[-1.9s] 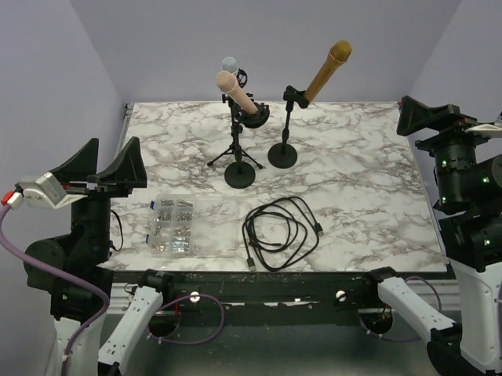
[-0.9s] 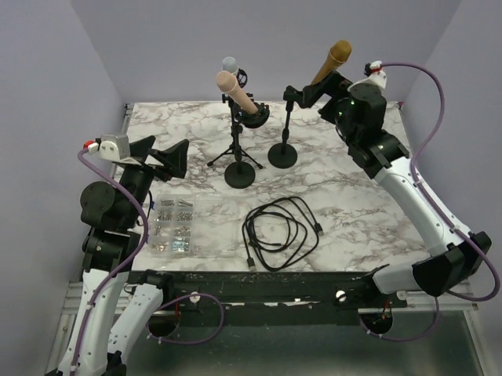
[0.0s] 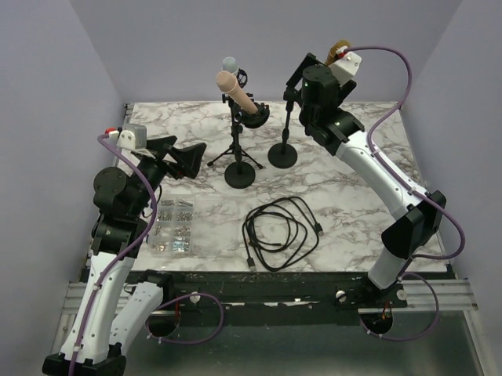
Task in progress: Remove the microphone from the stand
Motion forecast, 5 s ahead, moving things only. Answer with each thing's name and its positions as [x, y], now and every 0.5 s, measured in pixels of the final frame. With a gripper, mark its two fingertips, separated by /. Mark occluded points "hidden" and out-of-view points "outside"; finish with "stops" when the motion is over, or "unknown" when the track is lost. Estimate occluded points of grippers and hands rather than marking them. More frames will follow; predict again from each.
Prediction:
gold microphone: [326, 72] [326, 72] [326, 71] [322, 70] [320, 67] [318, 66] [316, 67] [317, 68] [318, 69] [318, 71] [321, 73]
robot's left gripper: [176, 136]/[203, 142] [176, 135]/[203, 142] [176, 135]/[203, 142] [181, 136]/[207, 142] [193, 140]/[219, 147] [219, 145]/[243, 156] [257, 113]/[284, 132] [273, 90]/[297, 112] [273, 90]/[294, 111] [276, 96]/[292, 112] [285, 101]/[289, 105]
robot's right gripper: [302, 71]/[328, 87] [307, 73]/[327, 86] [310, 80]/[320, 86] [307, 81]/[318, 86] [304, 79]/[315, 82] [301, 83]/[311, 83] [299, 86]/[309, 84] [303, 86]/[313, 84] [303, 87]/[312, 84] [302, 88]/[312, 85] [303, 92]/[313, 89]

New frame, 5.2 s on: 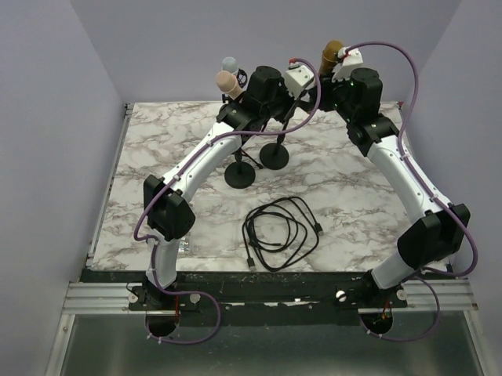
gold microphone: [324, 74] [345, 71] [351, 69] [349, 81] [366, 109] [381, 132] [369, 140] [362, 141] stops
robot's left gripper: [286, 100]/[291, 104] [284, 99]/[290, 104] [279, 97]/[289, 105] [270, 92]/[293, 108] [265, 78]/[293, 96] [231, 123]/[258, 143] [227, 128]/[255, 150] [231, 128]/[259, 152] [232, 129]/[259, 152] stops
robot's right gripper: [312, 90]/[323, 88] [337, 82]/[349, 82] [338, 82]/[350, 82] [336, 89]/[347, 90] [349, 114]/[357, 119] [369, 135]/[370, 144] [355, 136]/[355, 144] [352, 139]/[352, 147] [351, 136]/[351, 148] [352, 128]/[352, 149] [347, 143]/[354, 166]

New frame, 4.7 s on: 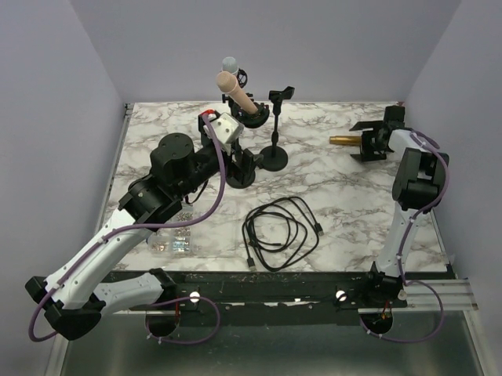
robot's left gripper: [234, 131]/[262, 154] [224, 127]/[254, 150] [213, 127]/[246, 145] [211, 125]/[244, 144] [211, 126]/[244, 144] [211, 126]/[244, 144] [212, 126]/[245, 144] [212, 126]/[245, 144] [197, 124]/[233, 138] [149, 135]/[187, 136] [145, 133]/[185, 133]
robot's right gripper: [352, 133]/[353, 156] [326, 130]/[339, 148] [295, 96]/[305, 109] [277, 90]/[286, 101] [276, 94]/[282, 101] [277, 110]/[284, 117] [275, 116]/[283, 123] [277, 112]/[295, 123] [276, 125]/[302, 126] [246, 114]/[275, 99] [231, 107]/[257, 90]

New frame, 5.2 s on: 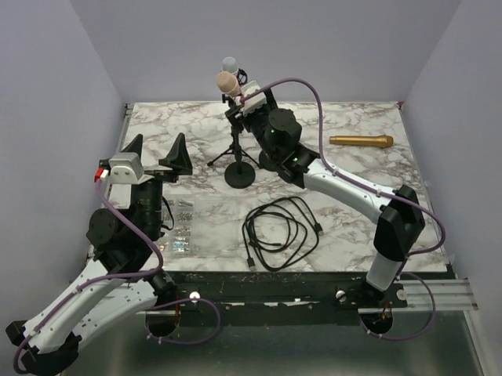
pink microphone: [238, 94] [237, 92] [236, 83] [260, 71] [313, 82] [374, 114] [372, 150] [366, 156] stops
robot's left gripper: [143, 133]/[182, 133] [141, 134]/[181, 133] [143, 133]/[182, 133] [148, 133]/[187, 133] [157, 133]/[195, 134] [164, 133]/[202, 134] [167, 132]/[204, 134] [164, 132]/[202, 134] [158, 132]/[197, 133] [156, 132]/[194, 132] [153, 132]/[192, 132]
robot's right gripper: [231, 105]/[252, 91] [232, 100]/[243, 93] [230, 93]/[241, 86] [246, 71]/[259, 64] [295, 84]/[308, 85] [367, 111]/[373, 120] [371, 147]/[371, 156] [366, 153]/[364, 162] [365, 156]/[364, 164] [367, 147]/[364, 166] [368, 150]/[367, 175]

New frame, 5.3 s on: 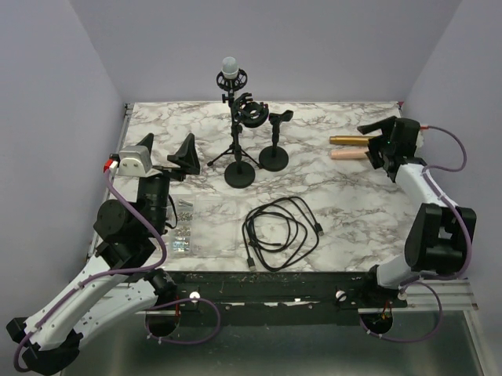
black round-base stand with shock mount: [245, 141] [245, 141] [245, 141] [245, 141] [245, 141] [245, 141] [245, 143] [244, 147] [243, 151] [241, 154] [232, 154]
robot's left gripper: [154, 133]/[192, 133] [180, 121]/[217, 125] [181, 125]/[216, 128] [173, 125]/[209, 127] stops
robot's right gripper: [359, 129]/[366, 152] [271, 117]/[284, 125] [236, 134]/[249, 147] [237, 121]/[250, 139] [235, 119]/[246, 134] [235, 121]/[243, 135] [237, 124]/[244, 137] [238, 144]/[247, 156] [237, 143]/[246, 157] [236, 143]/[254, 157] [240, 154]/[266, 153]

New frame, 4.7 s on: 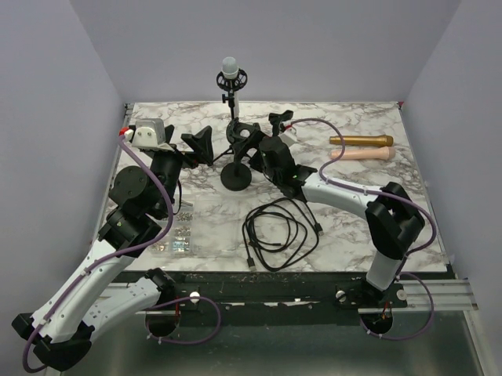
white microphone: [231, 85] [231, 85] [231, 85] [231, 85] [231, 85] [231, 85] [231, 81] [239, 39] [273, 42] [351, 60] [392, 131]
black round-base stand with shock mount: [239, 154] [228, 154] stops
robot's left gripper: [173, 125]/[208, 126] [173, 125]/[208, 126] [171, 124]/[207, 125] [166, 125]/[203, 125] [152, 124]/[190, 124] [150, 124]/[188, 123] [150, 124]/[188, 123] [152, 124]/[190, 123] [154, 124]/[192, 123] [162, 125]/[199, 124] [164, 127]/[201, 126]
robot's right gripper: [236, 147]/[256, 158] [239, 151]/[266, 146] [226, 114]/[254, 107] [215, 78]/[245, 73] [215, 75]/[244, 71] [220, 70]/[246, 69] [221, 68]/[235, 66] [226, 33]/[242, 31] [272, 3]/[289, 5] [370, 43]/[379, 55] [407, 113]/[413, 126]

